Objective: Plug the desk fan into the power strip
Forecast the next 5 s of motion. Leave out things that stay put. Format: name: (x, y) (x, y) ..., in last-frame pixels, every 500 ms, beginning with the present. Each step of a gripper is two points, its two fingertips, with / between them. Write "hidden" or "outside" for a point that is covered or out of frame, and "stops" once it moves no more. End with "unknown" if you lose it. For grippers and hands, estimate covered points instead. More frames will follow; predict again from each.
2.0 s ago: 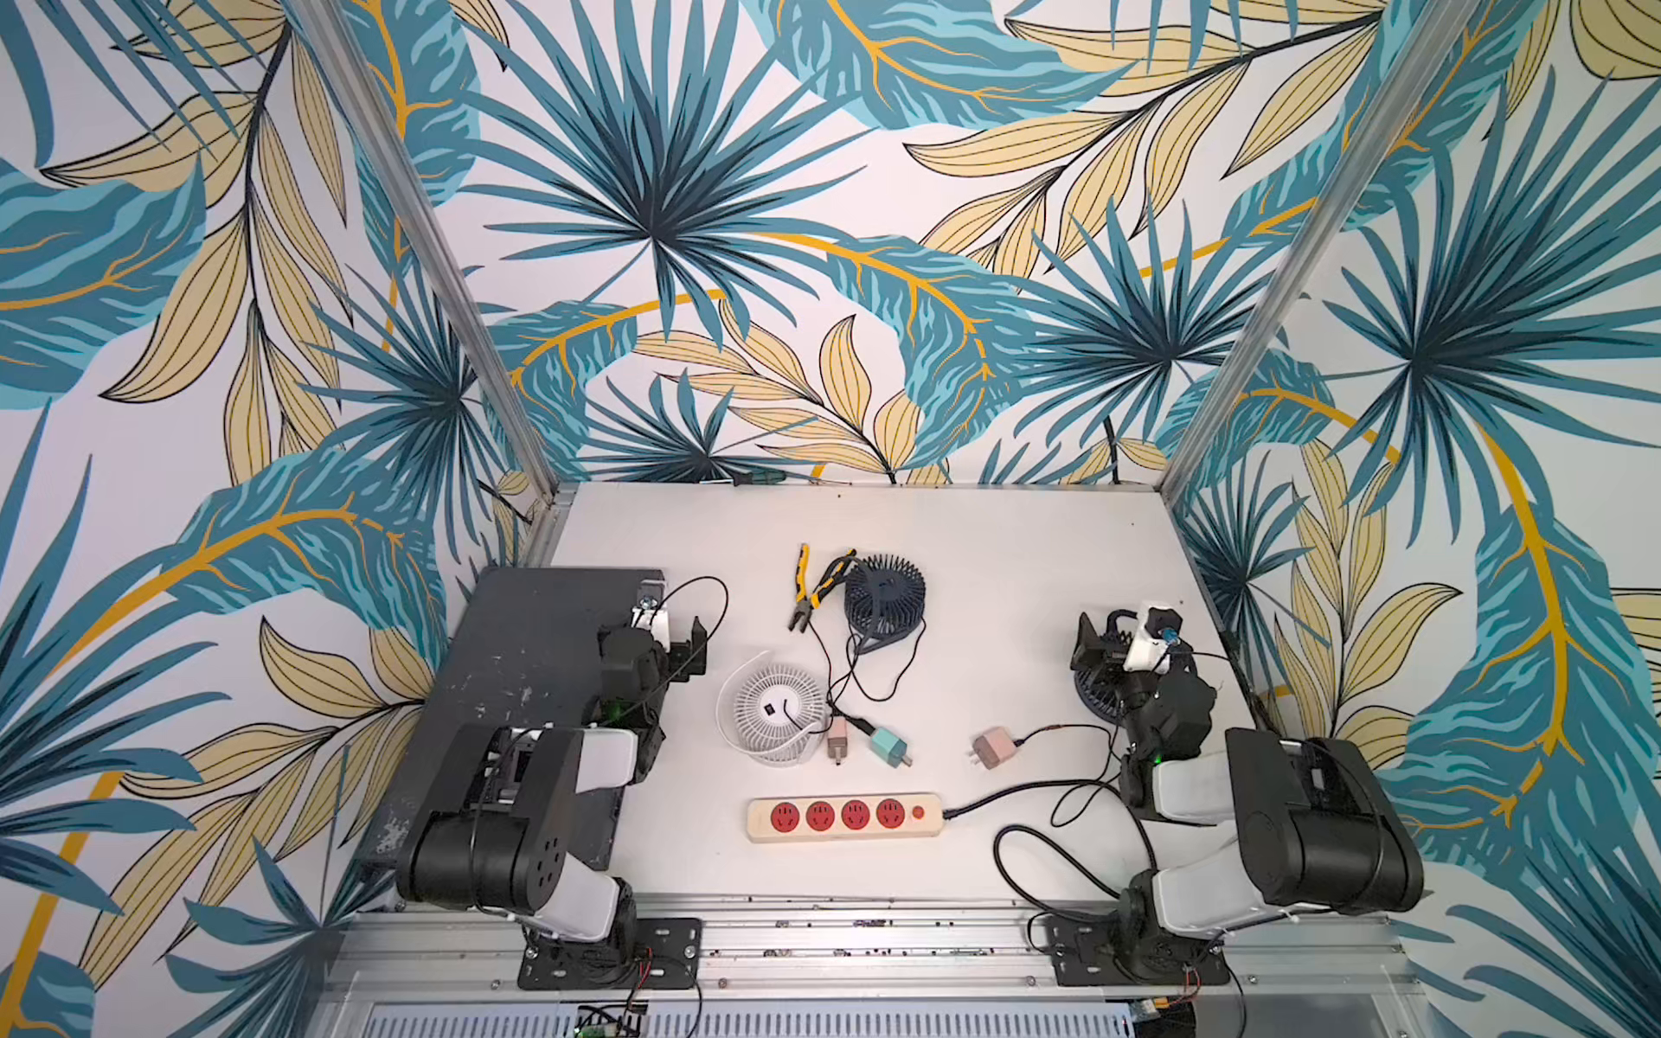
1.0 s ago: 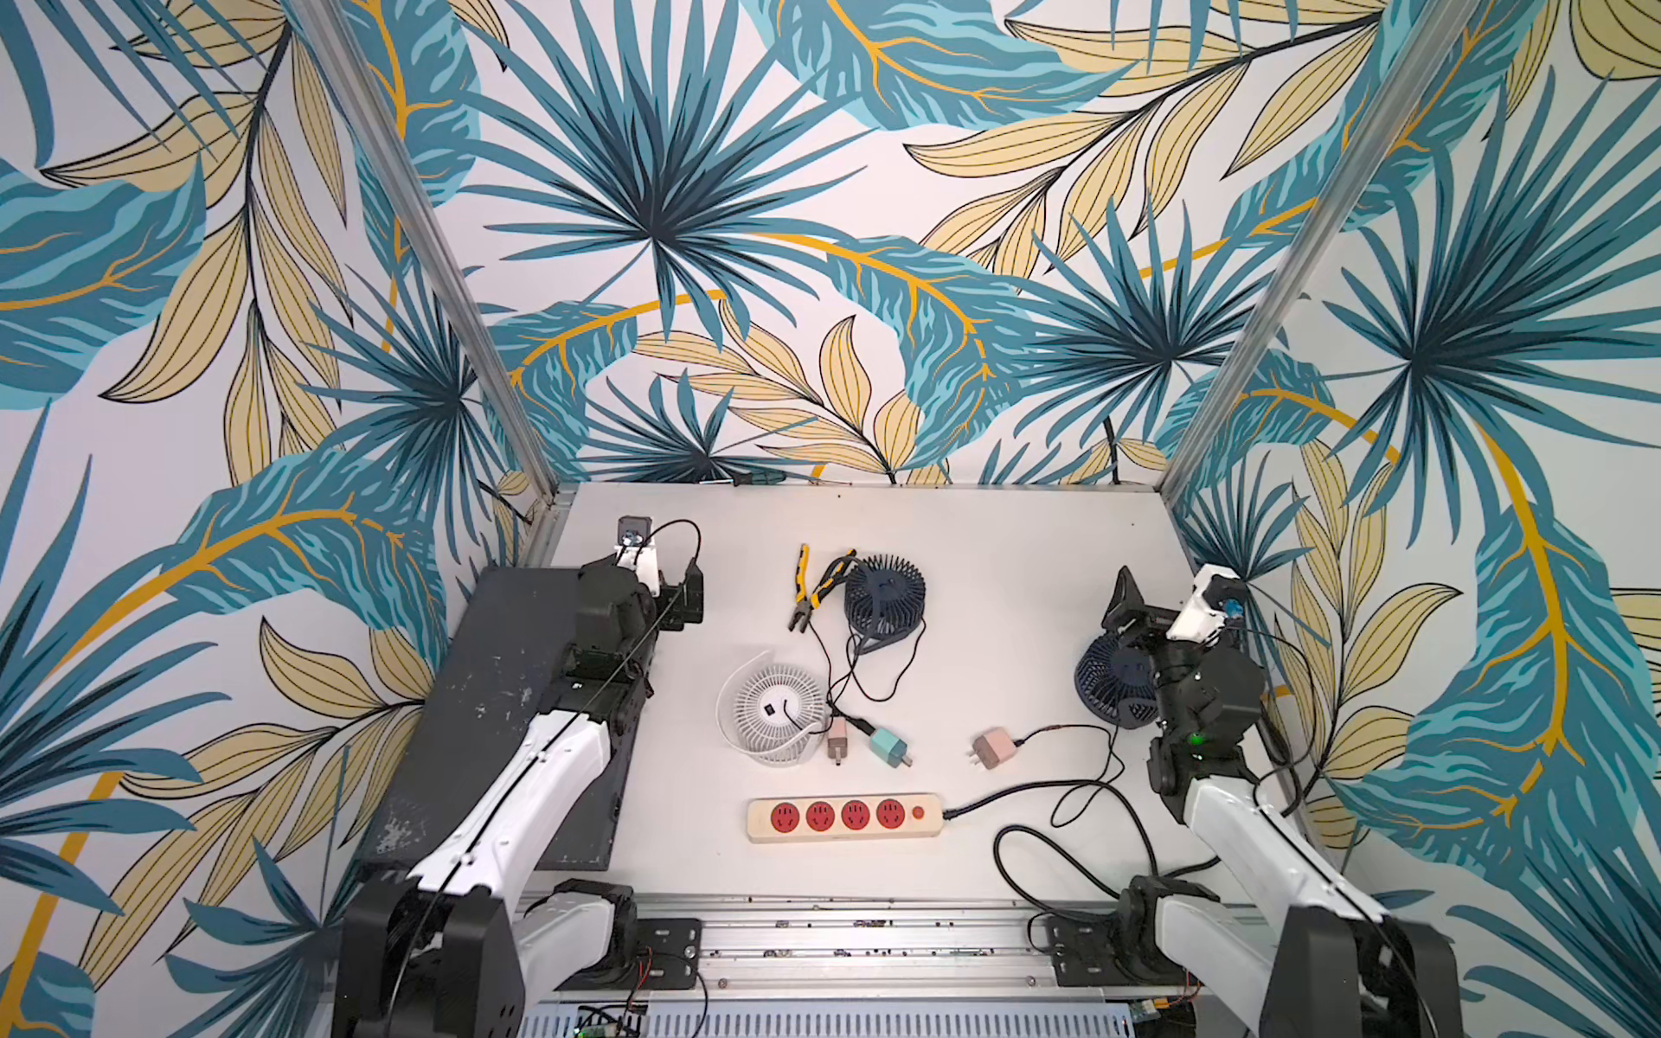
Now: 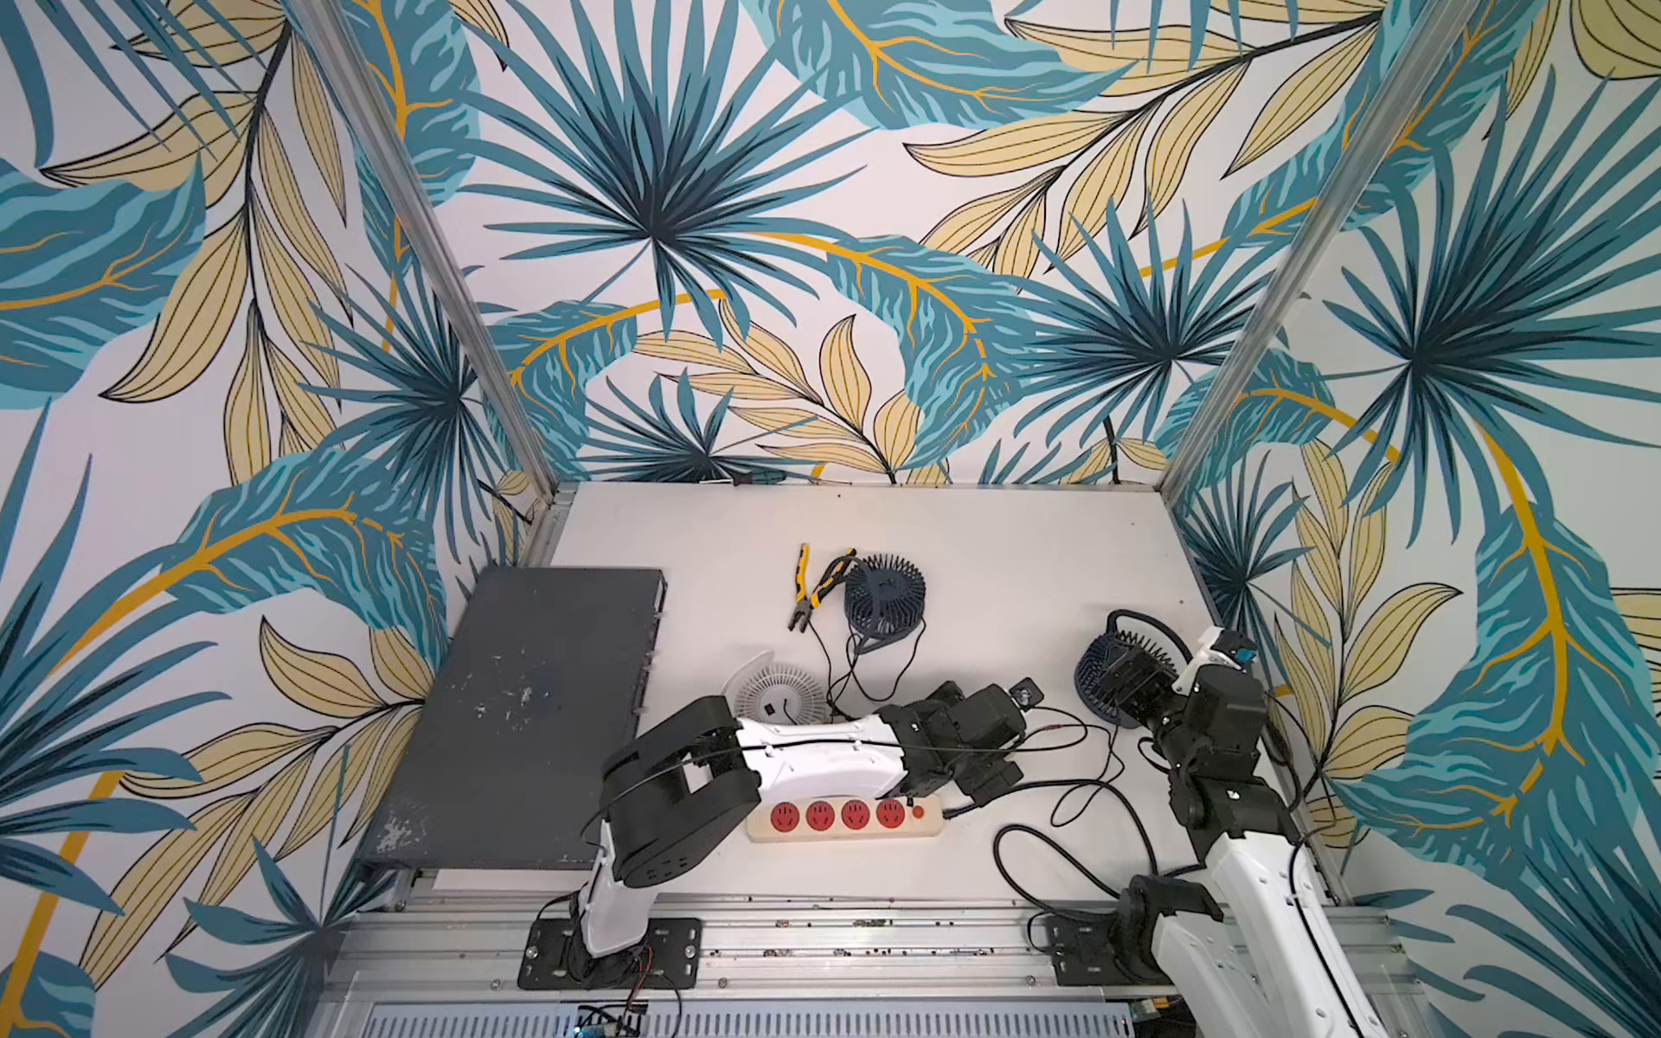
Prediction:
pink plug with black cord: hidden hidden hidden hidden (997, 594) hidden hidden hidden (958, 664) (927, 723) (895, 783)
robot's left gripper: (961, 705)/(1005, 765) (978, 727)/(1009, 770) (987, 633)/(1009, 657) (969, 541)/(1001, 568) (988, 581)/(1013, 613) (989, 606)/(1011, 639) (983, 611)/(1004, 645) (973, 625)/(994, 659) (945, 615)/(991, 675) (780, 717)/(848, 735) (747, 804)/(812, 804)
robot's right gripper: (1113, 645)/(1165, 684) (1113, 654)/(1164, 695) (1115, 645)/(1166, 686) (1066, 604)/(1090, 631) (1031, 592)/(1039, 598) (1003, 605)/(1008, 608) (986, 628)/(990, 629) (982, 625)/(986, 627) (974, 635)/(979, 633) (909, 718)/(913, 702) (890, 801)/(887, 781)

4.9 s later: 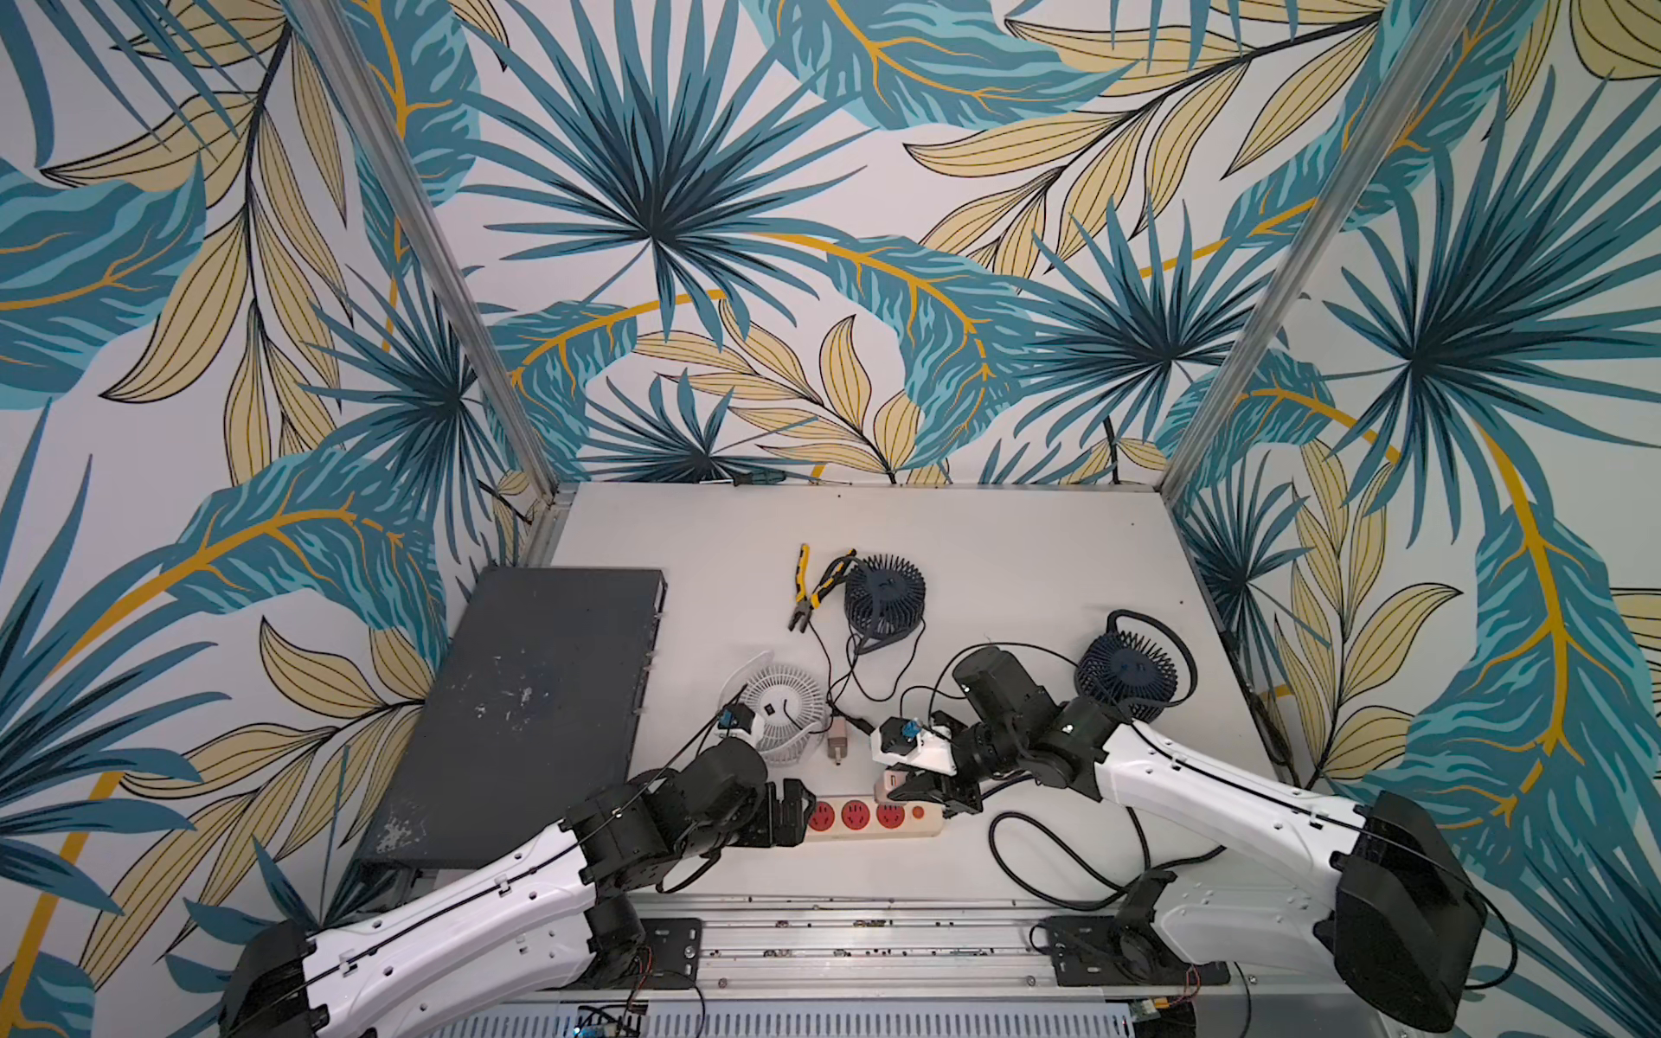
robot's left gripper: (747, 802)/(813, 803) (733, 811)/(789, 807) (728, 829)/(769, 824) (723, 835)/(758, 830) (723, 835)/(758, 830) (726, 833)/(759, 828) (727, 831)/(761, 827) (729, 830)/(762, 827) (731, 824)/(765, 823) (769, 786)/(812, 795) (810, 775)/(853, 785)
robot's right gripper: (890, 795)/(888, 775) (897, 809)/(893, 788) (895, 810)/(891, 789) (897, 811)/(893, 791) (893, 809)/(889, 789) (892, 811)/(889, 791) (890, 814)/(887, 794) (897, 815)/(893, 795) (895, 813)/(892, 793) (909, 810)/(909, 776) (903, 766)/(925, 707)

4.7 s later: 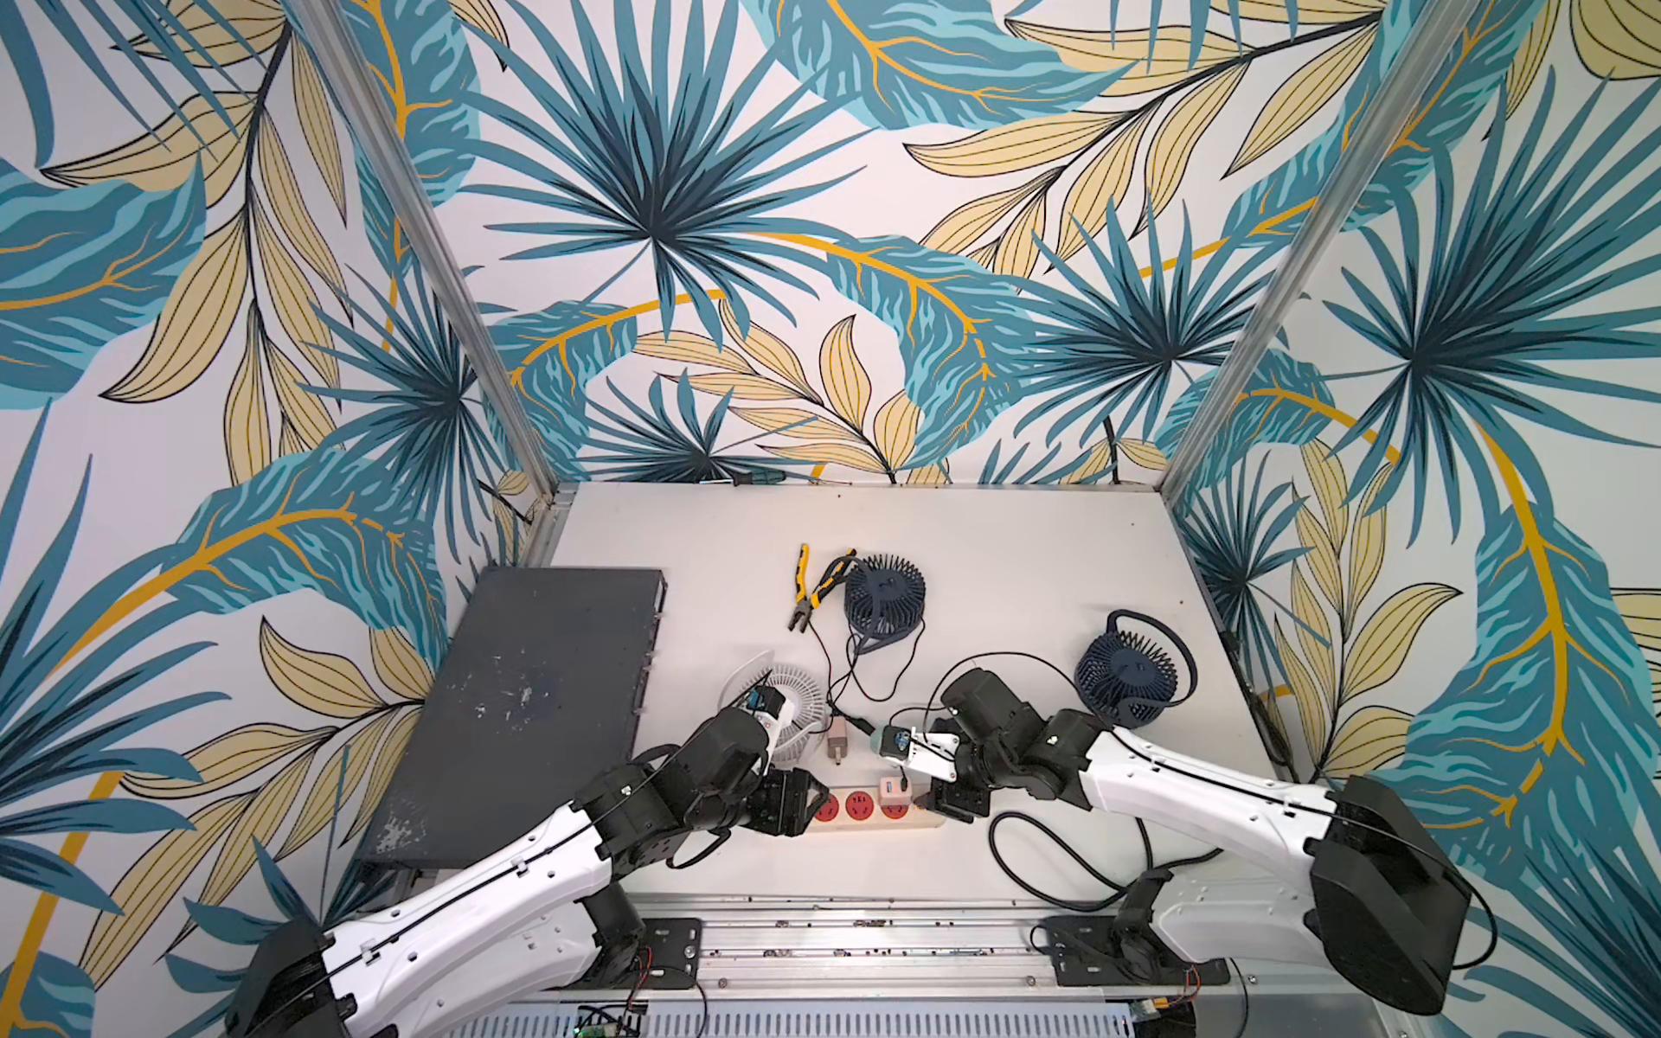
robot's left gripper: (783, 785)/(826, 795) (831, 772)/(872, 781) (857, 780)/(890, 785) (862, 780)/(890, 782) (867, 782)/(891, 784) (869, 789)/(892, 792) (874, 793)/(896, 796) (829, 769)/(871, 779) (767, 729)/(819, 739) stops
robot's right gripper: (917, 802)/(922, 753) (897, 720)/(936, 671) (895, 716)/(932, 719) (889, 761)/(919, 768) (896, 778)/(909, 781) (896, 787)/(905, 788) (903, 793)/(908, 794) (907, 771)/(939, 775) (858, 702)/(899, 702) (833, 725)/(867, 725) (828, 744)/(861, 743)

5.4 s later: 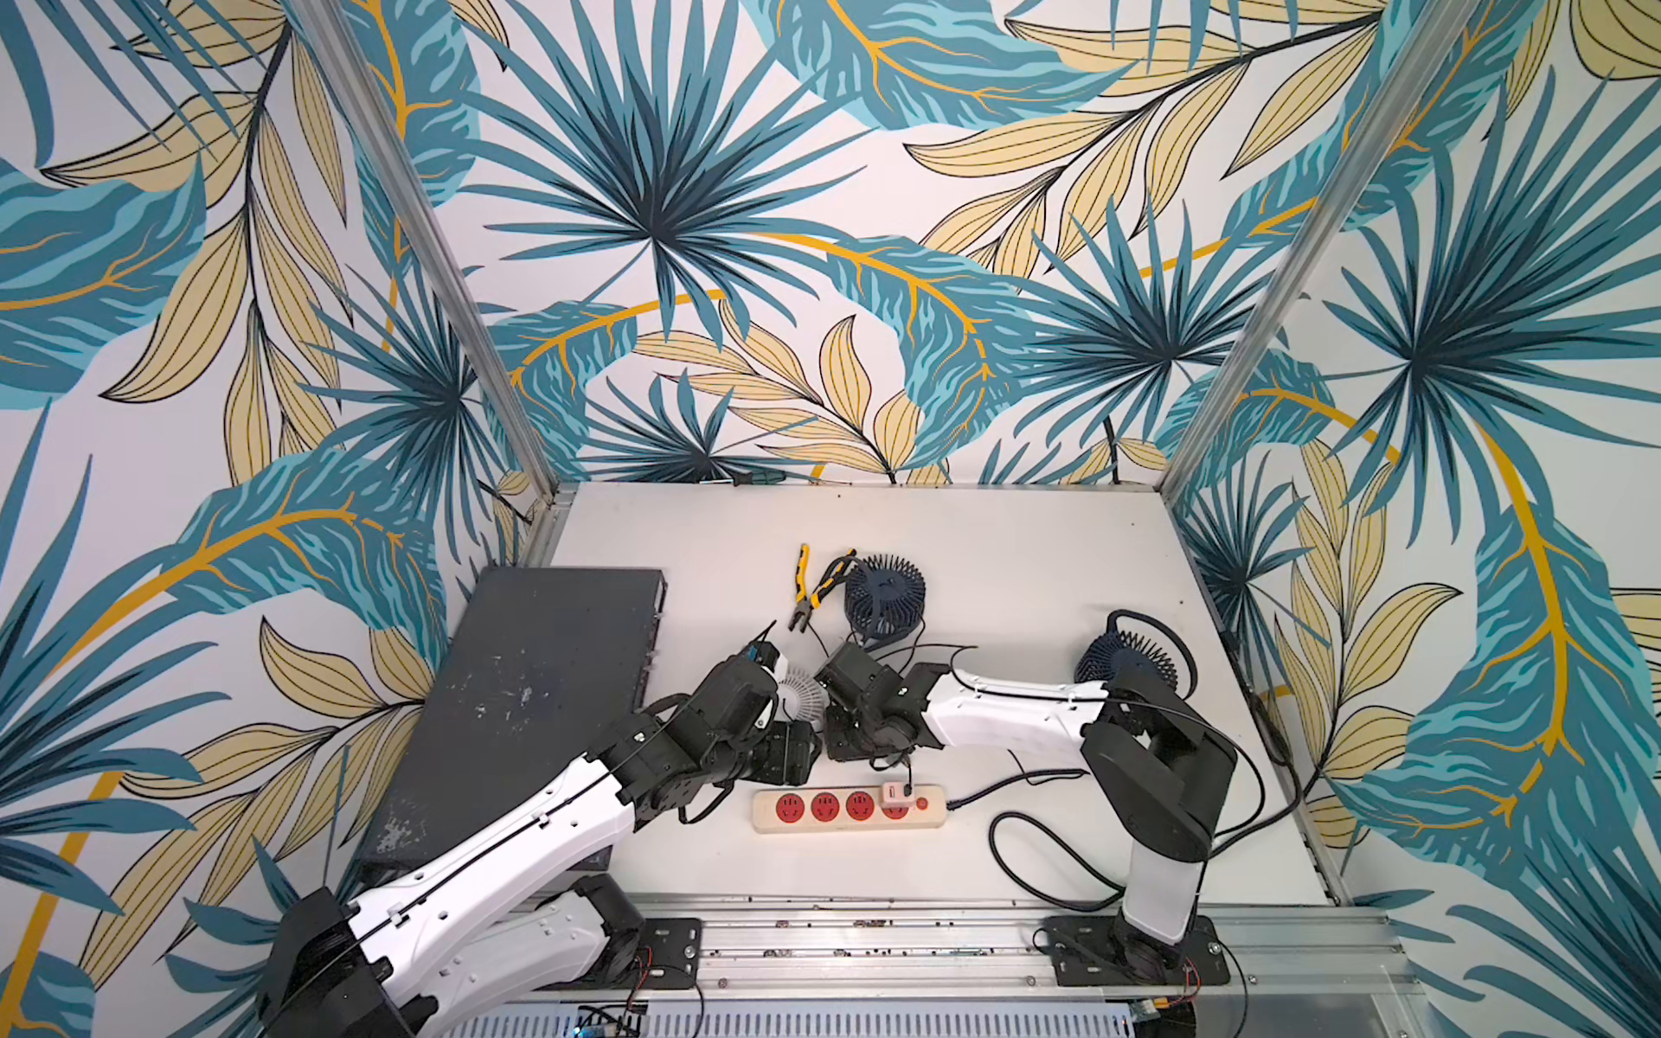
pink plug with white cord: hidden hidden (888, 628) (883, 580) (874, 573) (866, 576) (857, 575) (849, 573) (833, 607) (853, 641) (873, 675)
yellow-handled pliers: (812, 586) (812, 586) (818, 597) (846, 688) (849, 704) stops
robot's left gripper: (767, 741)/(819, 747) (766, 720)/(818, 728) (799, 677)/(850, 694) (841, 630)/(884, 644) (857, 624)/(883, 632) (865, 624)/(876, 622) (866, 611)/(871, 609) (870, 613)/(872, 611) (849, 639)/(851, 639) (853, 691)/(857, 696) (872, 711)/(875, 717)
robot's right gripper: (831, 742)/(846, 741) (876, 723)/(892, 724) (878, 640)/(890, 642) (878, 591)/(887, 592) (866, 590)/(871, 590) (862, 590)/(864, 591) (853, 587)/(853, 587) (844, 591)/(845, 591) (864, 650)/(875, 646) (900, 632)/(926, 639) (891, 676)/(912, 687)

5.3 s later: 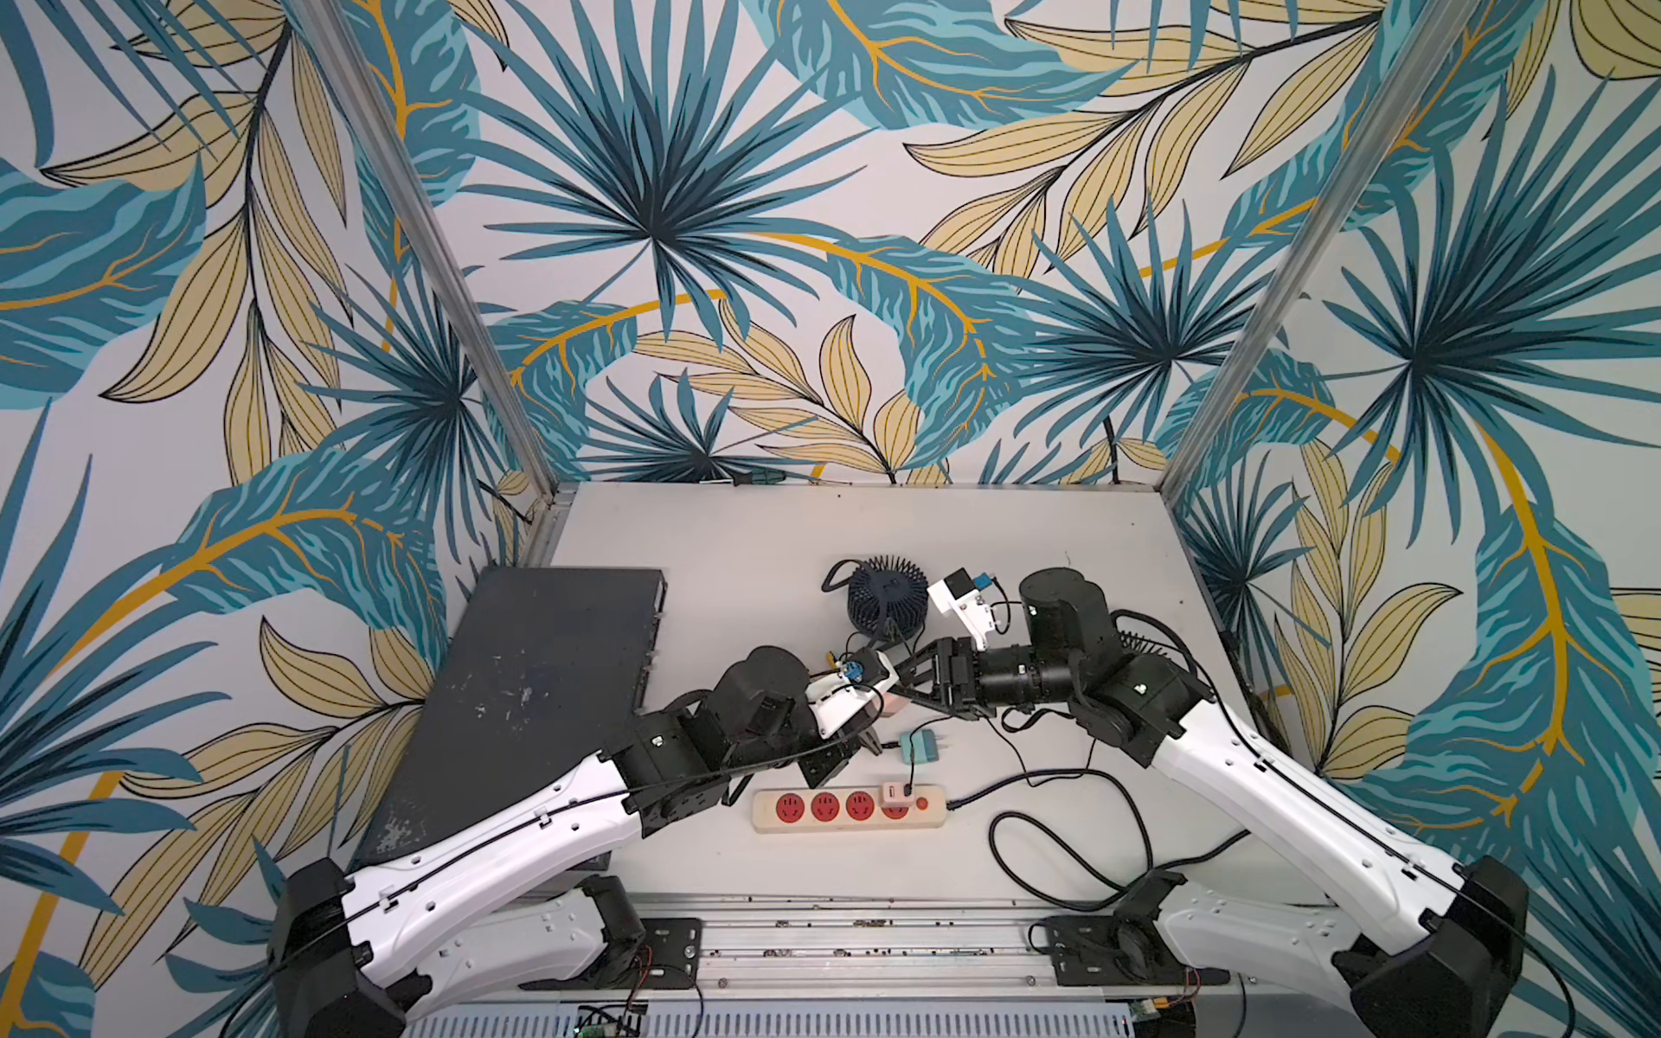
pink plug with white cord: (885, 695) (885, 704) (884, 715) (879, 735) (874, 755) (869, 771) hidden hidden hidden hidden hidden
cream power strip with red sockets: (849, 807) (849, 807) (852, 807) (868, 807) (885, 807) (900, 807) (912, 807) stops
robot's left gripper: (874, 713)/(877, 718) (870, 718)/(873, 723) (782, 742)/(841, 781) (730, 803)/(790, 799) (767, 819)/(814, 816) (813, 817)/(853, 823) (798, 806)/(838, 808) (803, 822)/(838, 821) (820, 824)/(848, 825) stops
robot's right gripper: (880, 682)/(896, 691) (880, 688)/(894, 695) (876, 707)/(893, 713) (853, 732)/(872, 736) (859, 732)/(879, 736) (866, 761)/(891, 762) (864, 774)/(893, 775) (909, 794)/(939, 797) (895, 784)/(924, 787) stops

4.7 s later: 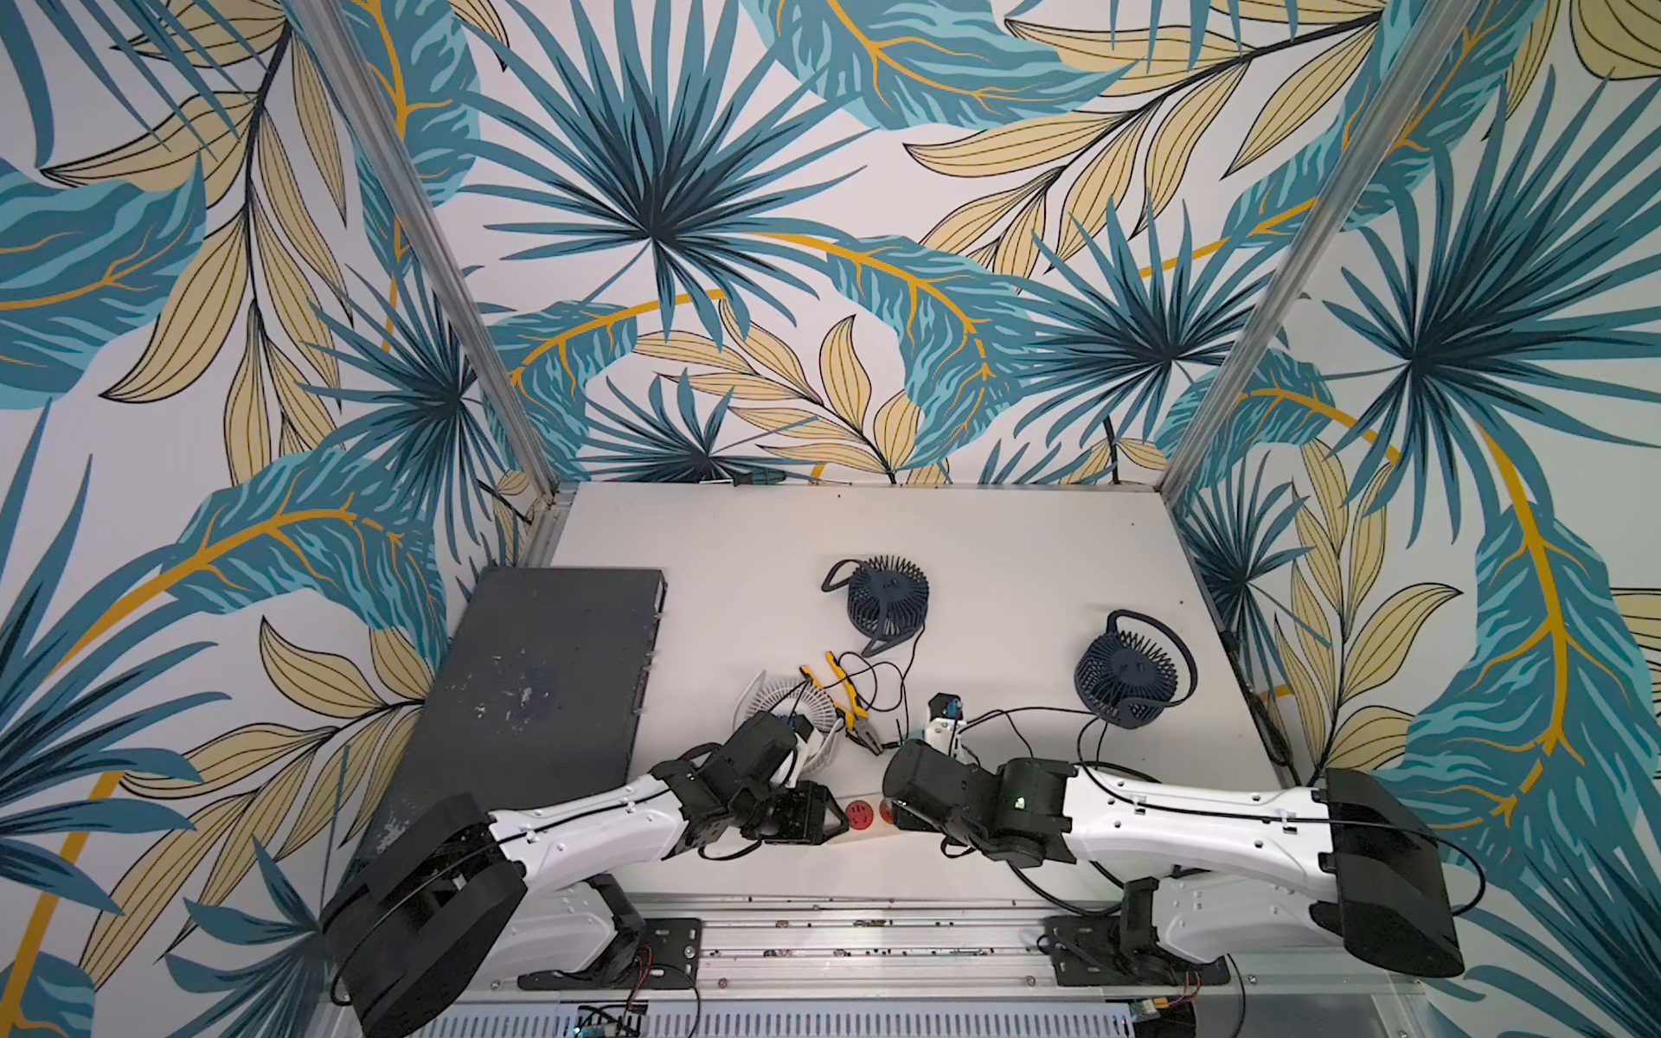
robot's left gripper: (821, 827)/(848, 827) (821, 827)/(848, 828) (821, 827)/(848, 827) (821, 824)/(849, 824) (806, 752)/(839, 790) (842, 756)/(869, 830) (885, 783)/(887, 853) (895, 810)/(884, 860) (893, 838)/(892, 847) (892, 820)/(894, 853) (901, 825)/(903, 864)
robot's right gripper: (892, 786)/(920, 789) (888, 783)/(917, 786) (885, 833)/(915, 829) (902, 854)/(932, 853) (880, 786)/(906, 786) (881, 828)/(898, 820) (891, 850)/(904, 842) (895, 864)/(906, 858) stops

